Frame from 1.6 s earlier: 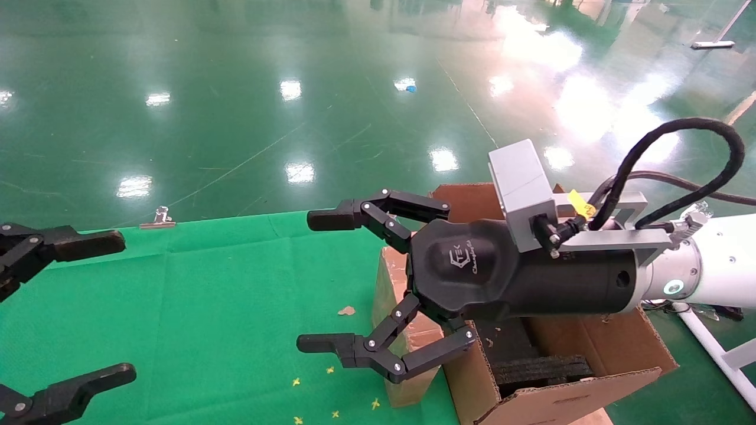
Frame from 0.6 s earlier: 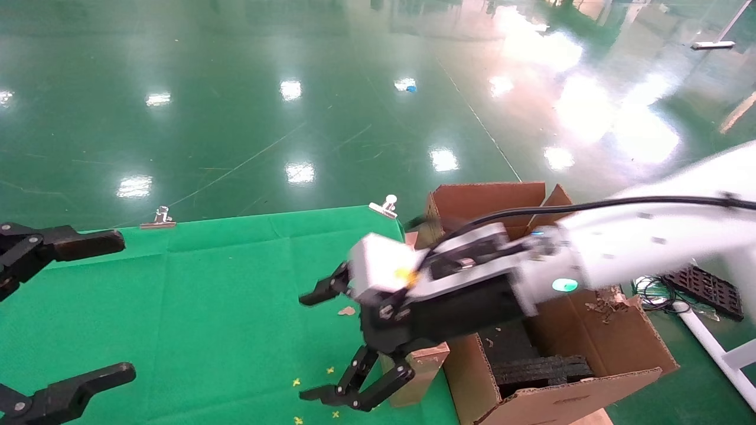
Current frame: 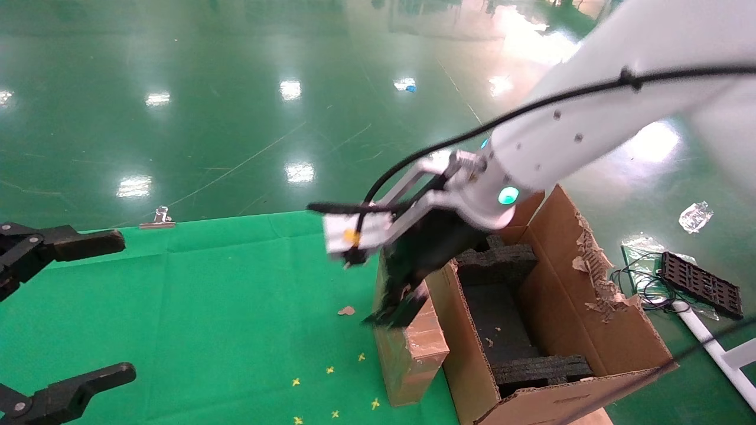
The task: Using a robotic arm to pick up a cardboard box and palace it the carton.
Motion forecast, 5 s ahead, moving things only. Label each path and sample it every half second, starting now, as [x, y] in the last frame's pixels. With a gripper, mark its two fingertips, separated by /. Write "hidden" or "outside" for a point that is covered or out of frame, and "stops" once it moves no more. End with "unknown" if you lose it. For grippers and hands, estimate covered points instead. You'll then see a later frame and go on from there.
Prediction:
small brown cardboard box: [409, 325] [409, 325] [409, 325] [409, 325] [409, 325] [403, 307] [396, 286] [465, 245] [584, 191] [581, 267] [578, 291]
robot's left gripper: outside/[27, 299] outside/[27, 299] outside/[27, 299] outside/[27, 299] outside/[27, 299] outside/[32, 301] [54, 397]/[50, 315] [65, 365]/[63, 337] [66, 353]/[65, 347] [66, 357]/[65, 343] [62, 377]/[59, 327]
robot's right gripper: [365, 336]/[354, 277] [416, 327]/[404, 273] [423, 323]/[429, 272] [393, 324]/[427, 295] [393, 333]/[427, 306] [399, 338]/[428, 314] [404, 321]/[419, 308] [456, 169]/[464, 164] [564, 191]/[573, 189] [583, 262]/[592, 261] [587, 294]/[596, 293]

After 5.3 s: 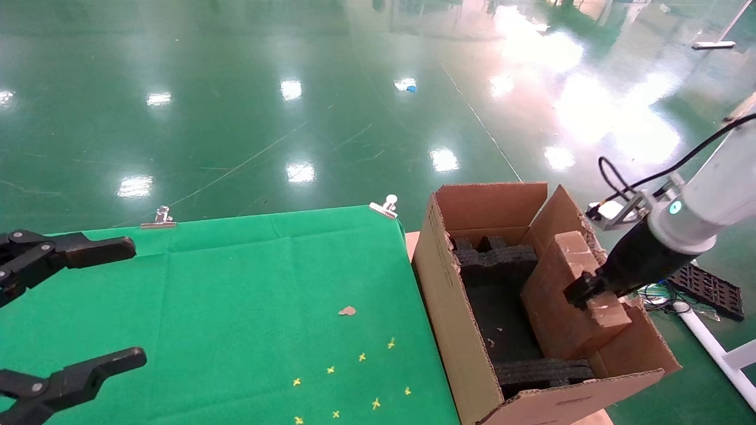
small brown cardboard box: [573, 297] [568, 299] [563, 300] [553, 313] [537, 315] stops
robot's left gripper: [54, 399]/[49, 314] outside/[32, 301] outside/[27, 299] stops
robot's right gripper: [581, 307]/[590, 306] [568, 312]/[575, 310] [565, 305]/[572, 304] [561, 307]/[578, 304] [547, 262]/[579, 255] [541, 172]/[579, 161] [474, 179]/[505, 166] [389, 220]/[412, 198] [336, 255]/[353, 215] [315, 304]/[323, 232] [315, 357]/[318, 254]

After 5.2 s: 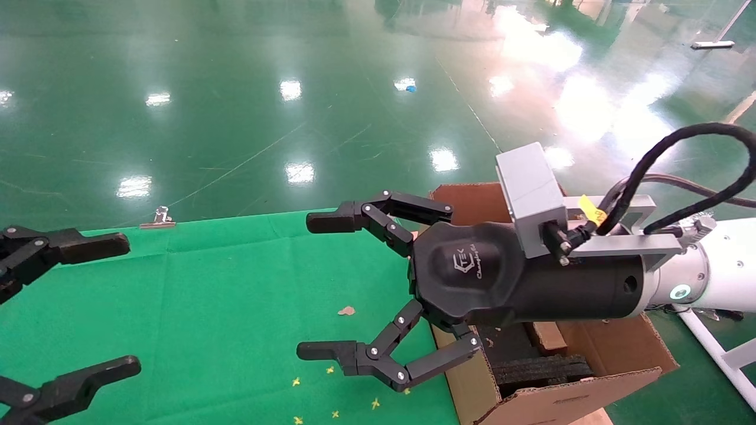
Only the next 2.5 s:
robot's left gripper: outside/[29, 300] [50, 404]/[45, 310] [64, 369]/[61, 332] [65, 362]/[63, 339] [60, 384]/[56, 322] [44, 414]/[39, 306]

